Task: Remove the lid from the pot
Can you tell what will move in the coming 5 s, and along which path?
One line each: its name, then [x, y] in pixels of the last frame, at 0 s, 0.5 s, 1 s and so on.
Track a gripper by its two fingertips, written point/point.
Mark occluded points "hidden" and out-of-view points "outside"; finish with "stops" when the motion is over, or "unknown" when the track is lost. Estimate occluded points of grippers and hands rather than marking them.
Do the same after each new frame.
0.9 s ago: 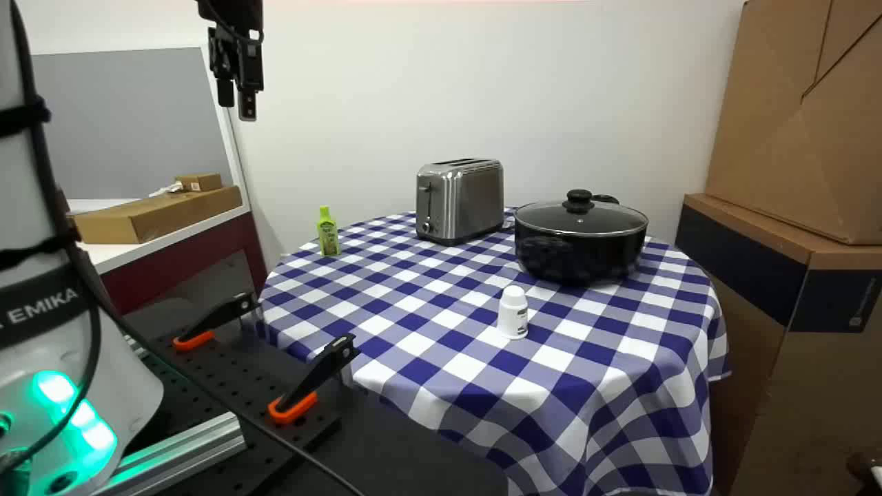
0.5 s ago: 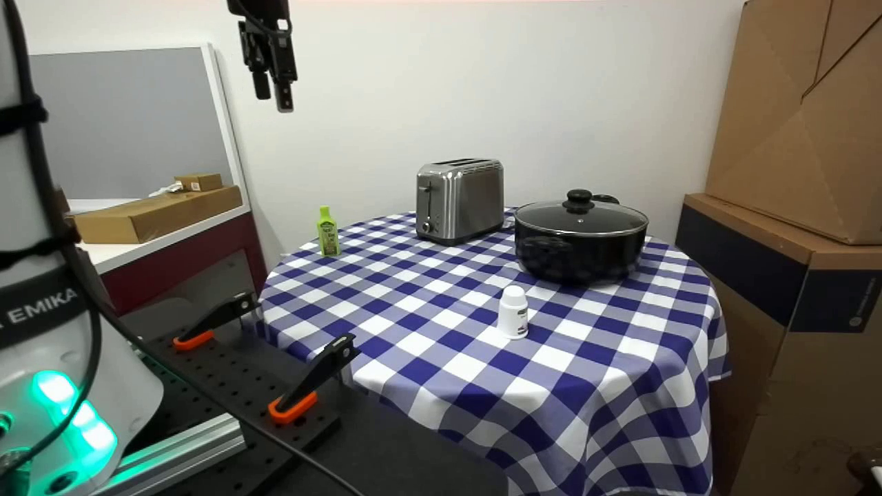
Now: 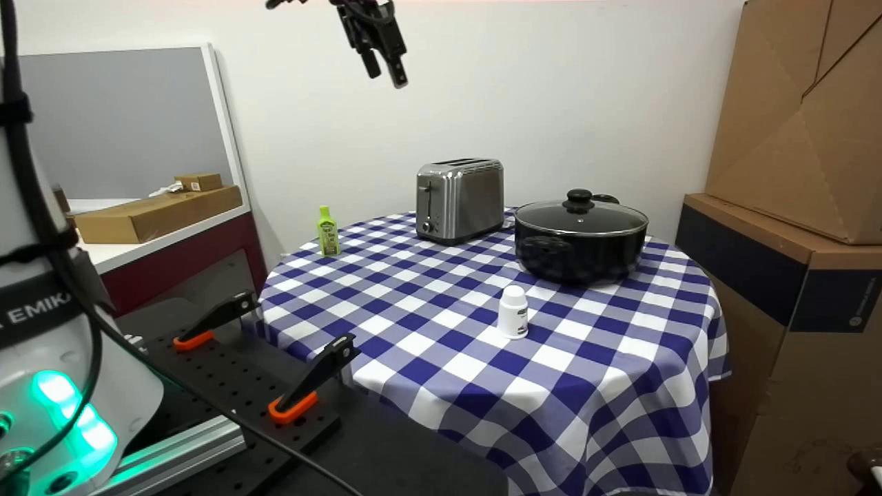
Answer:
glass lid with black knob: [580, 215] [580, 215] [580, 215] [580, 215] [580, 215] [578, 212] [553, 178] [508, 140] [459, 192] [420, 240] [423, 267]
gripper: [402, 87]/[378, 78] [521, 89]/[490, 83] [576, 119]/[545, 110] [610, 151]/[578, 142] [603, 192]/[572, 182] [587, 203]/[568, 198] [579, 169]/[561, 165] [517, 119]/[498, 115] [471, 184]/[452, 178] [425, 226]/[406, 220] [434, 248]/[414, 243]

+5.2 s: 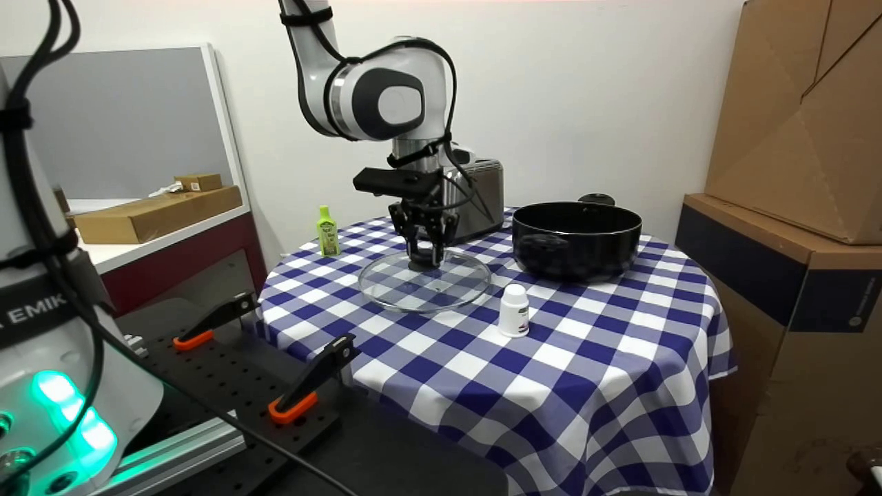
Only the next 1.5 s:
gripper: [437, 263]/[416, 258] [443, 267]/[419, 260] [454, 235]/[420, 219] [495, 157]/[459, 145]

